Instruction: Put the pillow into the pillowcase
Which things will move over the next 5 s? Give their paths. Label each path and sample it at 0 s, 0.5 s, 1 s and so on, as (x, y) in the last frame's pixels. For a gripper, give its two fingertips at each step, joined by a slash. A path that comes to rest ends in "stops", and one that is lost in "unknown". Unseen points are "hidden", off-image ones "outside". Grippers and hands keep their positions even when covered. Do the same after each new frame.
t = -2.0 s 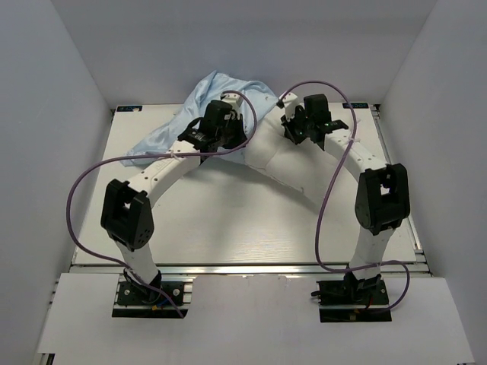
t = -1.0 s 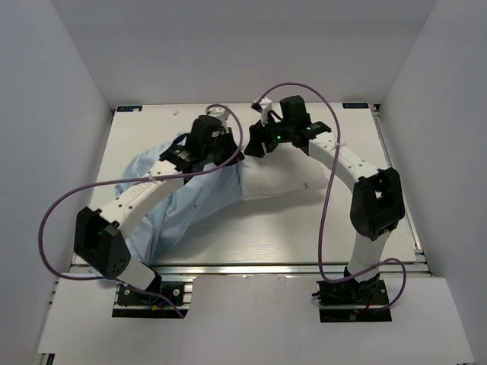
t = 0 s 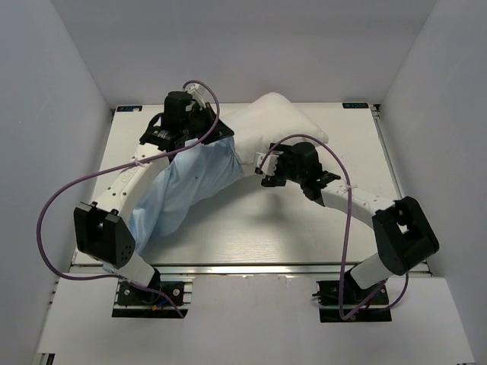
white pillow: (257, 141) (255, 139) (244, 149) (238, 165) (241, 165) (242, 164) (242, 164) (244, 163) (248, 160) (261, 152) (268, 150)
light blue pillowcase: (178, 188) (176, 186) (168, 166) (171, 138) (186, 126) (189, 122) (188, 119) (189, 119) (192, 120) (197, 122) (202, 124)
robot's left gripper: (233, 132)/(233, 132) (236, 136)/(236, 136) (245, 117)/(245, 117) (244, 118)/(246, 117) (228, 102)/(240, 98) (207, 157)/(221, 156) (204, 149)/(207, 149) (215, 139)/(215, 139) (251, 109)/(251, 109) (277, 131)/(277, 131) (264, 119)/(264, 119)
robot's right gripper: (269, 171)/(274, 148) (263, 151)/(266, 137) (247, 145)/(247, 145) (241, 144)/(241, 144) (258, 134)/(258, 134) (259, 132)/(259, 132) (258, 132)/(258, 132) (255, 134)/(255, 134) (253, 125)/(253, 125) (263, 119)/(270, 117) (306, 113)/(321, 103)

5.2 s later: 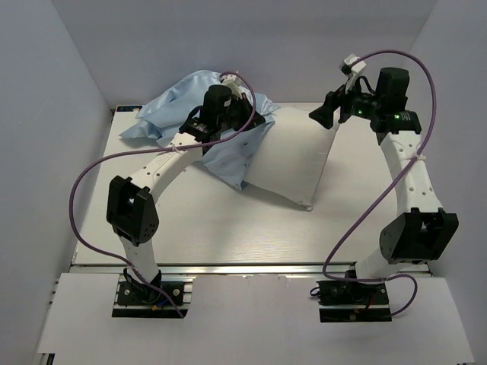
white pillow: (271, 150) (271, 150) (262, 150) (243, 148) (249, 151) (251, 151) (251, 149) (250, 147) (243, 142) (208, 132) (209, 133)
light blue pillowcase: (204, 125) (205, 126) (200, 128) (193, 123) (195, 127) (193, 125) (193, 125) (192, 124) (186, 122) (157, 111) (168, 114)
robot's left gripper: (265, 120)/(265, 120) (268, 112)/(268, 112) (282, 100)/(282, 100) (281, 101)/(281, 101) (271, 111)/(284, 106) (232, 135)/(247, 134) (216, 175)/(233, 174) (221, 170)/(225, 170) (223, 161)/(223, 161) (241, 118)/(241, 118) (255, 113)/(255, 113)
robot's right gripper: (309, 114)/(325, 100) (300, 142)/(315, 128) (277, 136)/(277, 136) (264, 121)/(264, 121) (283, 132)/(291, 125) (281, 157)/(291, 134) (270, 178)/(281, 156) (270, 168)/(280, 150) (269, 156)/(270, 154) (247, 133)/(247, 133) (249, 128)/(249, 128)

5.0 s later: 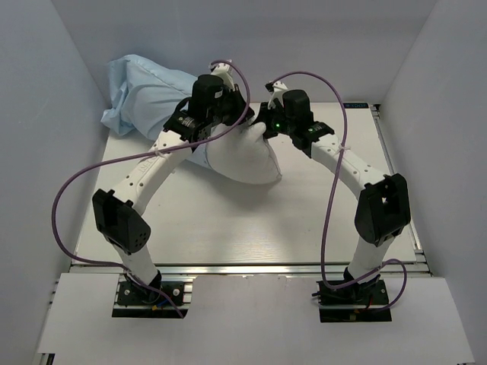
white pillow: (208, 133) (218, 138) (222, 139) (219, 137) (211, 128) (224, 132) (232, 142) (238, 139) (239, 137) (239, 135) (234, 129)
light blue pillowcase: (167, 113) (179, 131) (179, 135) (176, 135) (167, 131) (174, 123) (191, 115) (200, 116) stops
robot's left gripper: (255, 113)/(255, 113) (280, 127)/(280, 127) (270, 122)/(270, 122) (264, 115)/(264, 115) (261, 90)/(261, 90) (269, 88)/(269, 88) (279, 130)/(279, 130) (268, 93)/(282, 91) (232, 156)/(247, 157) (221, 164)/(236, 165) (235, 165)/(235, 165)
robot's right gripper: (249, 128)/(249, 128) (269, 131)/(280, 129) (295, 137)/(309, 117) (277, 160)/(285, 136) (259, 109)/(259, 108) (249, 139)/(249, 139) (281, 137)/(282, 137) (289, 129)/(302, 128) (309, 120)/(330, 108) (278, 170)/(292, 150) (280, 157)/(290, 143)

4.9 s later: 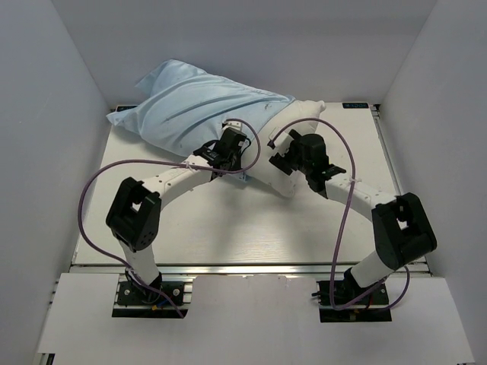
white pillow: (236, 129) (217, 128) (208, 138) (206, 140) (208, 141) (208, 141) (206, 141) (194, 134) (186, 129) (194, 149) (201, 154)
light blue pillowcase: (200, 114) (187, 116) (181, 132) (184, 138) (186, 141) (186, 141) (185, 139) (178, 133) (172, 124) (180, 137) (190, 145)
robot's left gripper: (234, 165)/(234, 165) (249, 142)/(249, 142) (266, 106)/(266, 106) (272, 132)/(274, 132) (239, 137)/(253, 134) (229, 187)/(241, 179) (233, 174)/(235, 172) (233, 169)/(233, 169) (249, 119)/(249, 119) (263, 113)/(263, 113) (270, 124)/(277, 117)
robot's right gripper: (280, 159)/(292, 142) (267, 150)/(267, 150) (250, 133)/(251, 133) (259, 139)/(270, 136) (294, 152)/(305, 133) (270, 182)/(279, 159) (267, 175)/(277, 153) (264, 160)/(264, 160) (235, 129)/(235, 129) (247, 137)/(250, 138) (295, 181)/(306, 172)

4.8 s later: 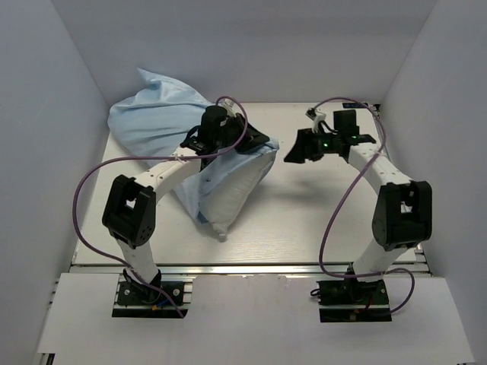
white pillow: (199, 154) (204, 154) (204, 154) (203, 152) (198, 149) (187, 144) (179, 142) (180, 151) (180, 153) (180, 153) (184, 153)
light blue pillowcase: (186, 144) (196, 146) (196, 146) (195, 145) (191, 143) (182, 140) (175, 140) (178, 150) (179, 153) stops
robot's left gripper: (267, 138)/(268, 138) (266, 92)/(275, 88) (200, 186)/(212, 181) (200, 199)/(212, 195) (209, 188)/(209, 188) (217, 160)/(217, 160) (235, 164)/(235, 164) (246, 175)/(258, 171) (187, 149)/(211, 140) (173, 165)/(198, 154) (165, 172)/(189, 159)
robot's right gripper: (283, 159)/(295, 156) (293, 190)/(300, 168) (257, 226)/(254, 202) (241, 206)/(237, 184) (225, 182)/(225, 181) (233, 144)/(233, 143) (233, 155)/(233, 154) (275, 149)/(289, 138) (261, 157)/(273, 148) (248, 161)/(257, 163) (257, 160)/(257, 160)

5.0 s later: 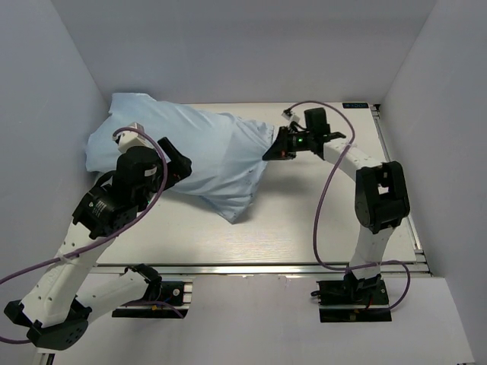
white pillow: (185, 153) (233, 151) (250, 151) (250, 151) (250, 151) (247, 150) (238, 150) (238, 154) (238, 154) (240, 157) (240, 157)
light blue pillowcase: (183, 152) (231, 152) (248, 151) (248, 151) (248, 151) (245, 150) (237, 151) (237, 154) (237, 155) (238, 157) (239, 158)
robot's left gripper: (164, 172)/(188, 160) (168, 173)/(192, 162) (152, 184)/(176, 171) (154, 180)/(177, 168) (154, 184)/(174, 172) (168, 178)/(168, 178) (148, 181)/(150, 179) (121, 182)/(137, 164) (152, 154)/(165, 142) (159, 157)/(172, 146) (157, 153)/(172, 145)
robot's right gripper: (264, 157)/(264, 157) (328, 126)/(332, 126) (331, 141)/(347, 140) (333, 156)/(342, 155) (327, 147)/(327, 147) (329, 125)/(329, 125) (326, 116)/(326, 116) (334, 130)/(353, 118) (276, 123)/(288, 111) (291, 150)/(302, 141) (297, 125)/(315, 114)

